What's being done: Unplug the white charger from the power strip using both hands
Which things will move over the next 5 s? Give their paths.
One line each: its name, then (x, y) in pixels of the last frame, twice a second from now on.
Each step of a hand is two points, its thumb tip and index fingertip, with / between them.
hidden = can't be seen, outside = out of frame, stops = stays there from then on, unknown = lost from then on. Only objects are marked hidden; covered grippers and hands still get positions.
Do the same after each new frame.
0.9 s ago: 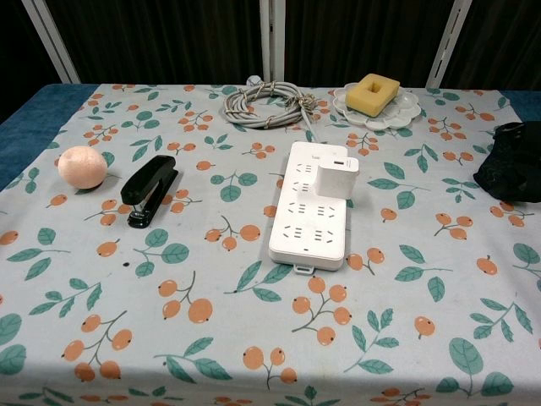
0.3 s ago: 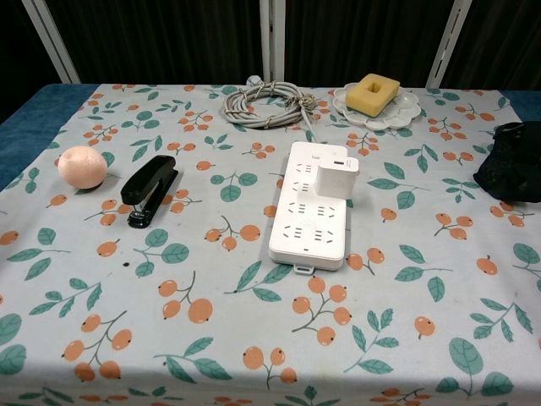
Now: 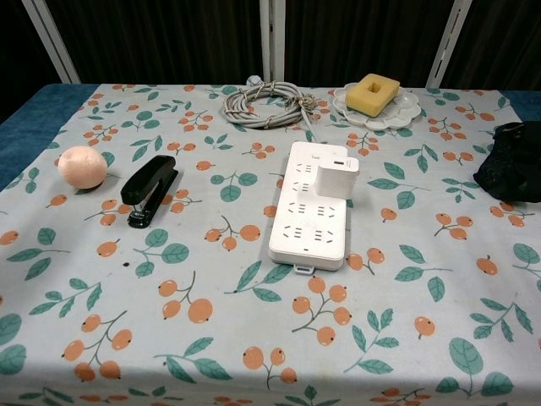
white charger: (336, 177) (336, 177) (336, 177) (336, 177) (336, 177) (336, 177) (337, 176) (343, 175) (350, 173) (363, 170) (392, 152)
white power strip: (311, 206) (311, 206) (311, 206) (311, 206) (311, 206) (311, 206) (312, 205) (318, 203) (324, 202) stops
left robot hand: outside (90, 212)/(172, 124) (205, 268)/(287, 200) (236, 296)/(316, 234) (239, 299)/(318, 237) (240, 301)/(317, 238) (241, 303)/(319, 241) (244, 304)/(319, 242) (247, 305)/(320, 243) (249, 304)/(321, 242) (244, 274)/(318, 206)
right robot hand: outside (484, 52)/(438, 36) (420, 148)/(363, 79) (376, 183)/(319, 118) (359, 188)/(303, 139) (353, 188)/(306, 158) (347, 186)/(315, 170) (350, 184)/(320, 169) (357, 183)/(328, 167) (368, 178)/(341, 162) (393, 156)/(371, 142)

